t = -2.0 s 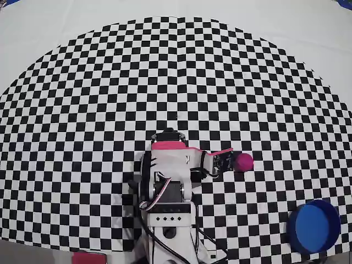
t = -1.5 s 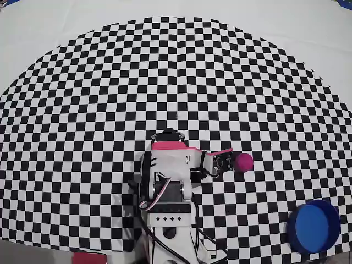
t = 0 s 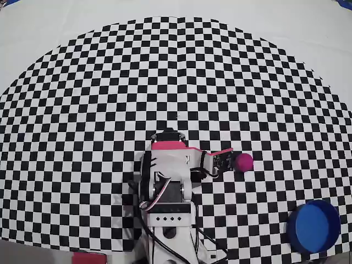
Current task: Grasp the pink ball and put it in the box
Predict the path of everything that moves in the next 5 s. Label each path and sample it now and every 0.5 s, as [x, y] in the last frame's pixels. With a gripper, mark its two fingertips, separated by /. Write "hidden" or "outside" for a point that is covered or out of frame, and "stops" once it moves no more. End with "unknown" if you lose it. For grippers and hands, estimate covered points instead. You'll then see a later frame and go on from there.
gripper: [172, 118]/[172, 118] [172, 118]/[172, 118] [172, 118]/[172, 118] [172, 118]/[172, 118] [172, 118]/[172, 118] [171, 109]/[171, 108] [175, 77]/[175, 77] [178, 72]/[166, 68] [178, 70]/[155, 71] [189, 72]/[166, 71] [209, 75]/[186, 72]

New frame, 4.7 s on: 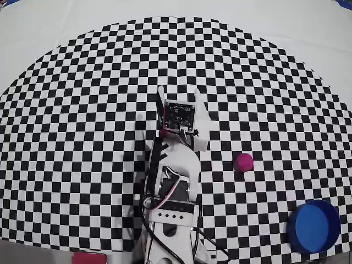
gripper: [198, 73]/[174, 71] [217, 77]/[194, 72] [245, 87]/[223, 78] [267, 99]/[246, 88] [279, 109]/[260, 95] [289, 117]/[271, 102] [290, 123]/[272, 108] [288, 131]/[272, 117] [286, 137]/[271, 123] [284, 139]/[267, 122] [281, 143]/[264, 126]

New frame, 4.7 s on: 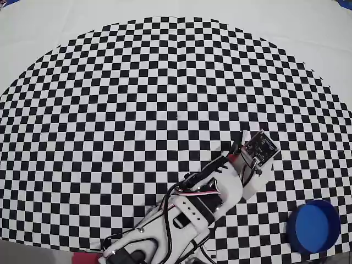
gripper: [283, 141]/[265, 124] [280, 145]/[263, 127] [274, 151]/[258, 134] [271, 155]/[255, 138] [269, 157]/[254, 140] [269, 157]/[254, 140] [266, 160]/[251, 143] [269, 157]/[254, 141] [271, 157]/[256, 141] [274, 154]/[259, 138] [272, 157]/[257, 140]

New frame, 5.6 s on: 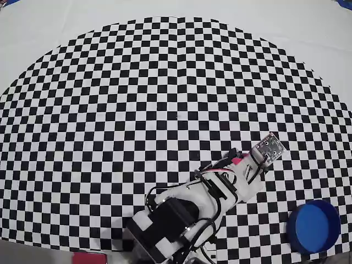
gripper: [270, 159]/[255, 142] [270, 158]/[256, 142] [270, 159]/[255, 142] [270, 158]/[264, 151] [278, 152]/[272, 145] [295, 149]/[289, 141] [311, 156]/[305, 146] [325, 168]/[320, 157] [334, 189]/[331, 178] [337, 206]/[336, 195] [337, 220]/[336, 208]

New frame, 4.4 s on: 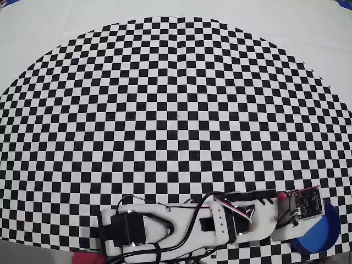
gripper: [337, 203]/[335, 192] [339, 217]/[338, 205] [338, 223]/[338, 212] [341, 223]/[340, 212] [341, 223]/[341, 213] [341, 223]/[340, 213] [342, 223]/[341, 213] [342, 223]/[341, 213] [342, 223]/[342, 213] [342, 223]/[339, 194] outside/[350, 157]

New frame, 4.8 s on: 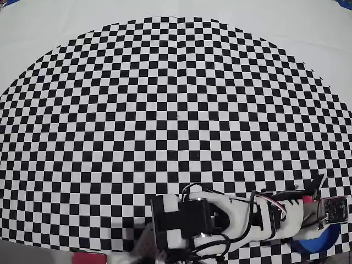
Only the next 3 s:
gripper: [347, 209]/[345, 178] [341, 129]/[341, 124] [258, 81]/[258, 81] [190, 83]/[190, 83] [177, 107]/[177, 107] [176, 118]/[176, 117] [177, 118]/[177, 117]

